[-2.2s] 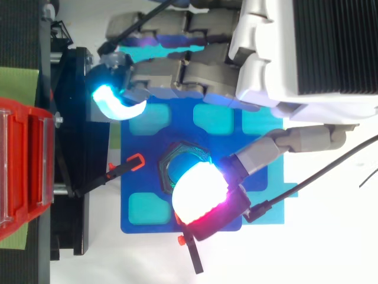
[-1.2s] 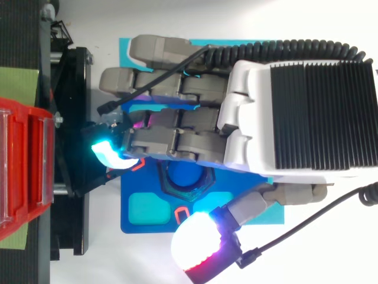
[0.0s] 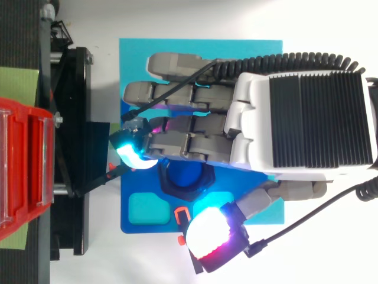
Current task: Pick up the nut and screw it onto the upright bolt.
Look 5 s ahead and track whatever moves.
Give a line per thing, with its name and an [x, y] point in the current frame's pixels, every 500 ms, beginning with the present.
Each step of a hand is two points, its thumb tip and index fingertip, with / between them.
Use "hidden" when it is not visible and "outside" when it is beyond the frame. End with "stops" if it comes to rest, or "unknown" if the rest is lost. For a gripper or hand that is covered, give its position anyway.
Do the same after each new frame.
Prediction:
five-fingered robot hand: [200, 227]/[141, 162] [200, 221]/[149, 157] [202, 206]/[163, 145] [205, 187]/[184, 137] [209, 159]/[174, 105] [206, 163]/[142, 104] [199, 193]/[131, 138] [194, 226]/[133, 172] [196, 228]/[140, 174] [198, 224]/[144, 172] [200, 212]/[151, 162]

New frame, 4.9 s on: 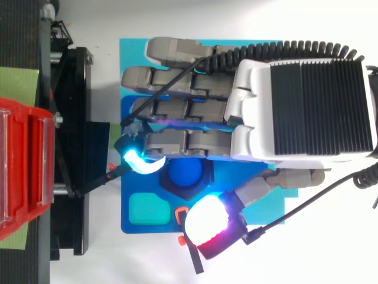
five-fingered robot hand: [200, 216]/[148, 166] [203, 195]/[164, 147] [206, 209]/[153, 155] [209, 223]/[143, 164] [212, 234]/[136, 172] [212, 233]/[143, 175] [213, 224]/[147, 168] [208, 210]/[148, 160] [207, 191]/[161, 146] [207, 171]/[174, 128] [201, 173]/[148, 124]

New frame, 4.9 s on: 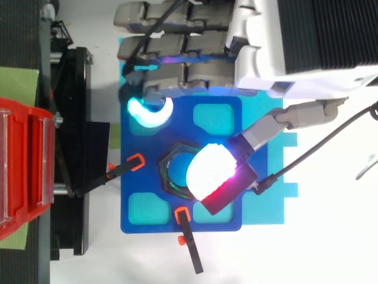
five-fingered robot hand: [203, 167]/[152, 120] [197, 200]/[134, 144] [197, 207]/[139, 153] [197, 215]/[144, 162] [198, 216]/[148, 164] [200, 192]/[160, 144] [203, 170]/[169, 125] [195, 191]/[132, 136] [186, 228]/[123, 167] [182, 245]/[120, 186] [186, 234]/[133, 179]

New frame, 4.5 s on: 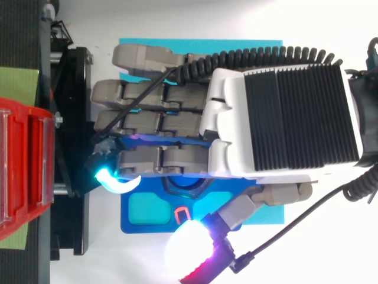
five-fingered robot hand: [182, 245]/[120, 186] [186, 234]/[133, 179] [190, 223]/[145, 172] [191, 202]/[147, 148] [192, 181]/[150, 125] [193, 160]/[152, 102] [190, 182]/[118, 111] [194, 205]/[130, 145] [197, 202]/[145, 151] [199, 184]/[161, 137] [202, 165]/[177, 123]

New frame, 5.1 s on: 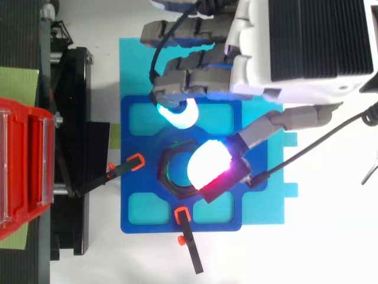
five-fingered robot hand: [202, 161]/[181, 120] [197, 182]/[161, 129] [193, 202]/[140, 138] [193, 213]/[139, 148] [194, 213]/[145, 150] [196, 208]/[151, 148] [196, 208]/[155, 147] [194, 204]/[164, 143] [196, 192]/[168, 140] [197, 170]/[181, 130] [195, 156]/[162, 96]

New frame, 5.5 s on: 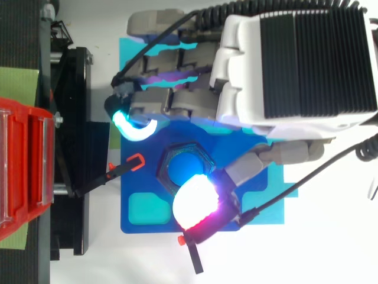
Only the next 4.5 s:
five-fingered robot hand: [188, 198]/[137, 133] [188, 218]/[131, 152] [190, 222]/[127, 155] [193, 218]/[132, 153] [195, 214]/[141, 151] [196, 206]/[149, 146] [196, 210]/[153, 149] [197, 207]/[158, 146] [197, 198]/[153, 135] [195, 190]/[141, 122]

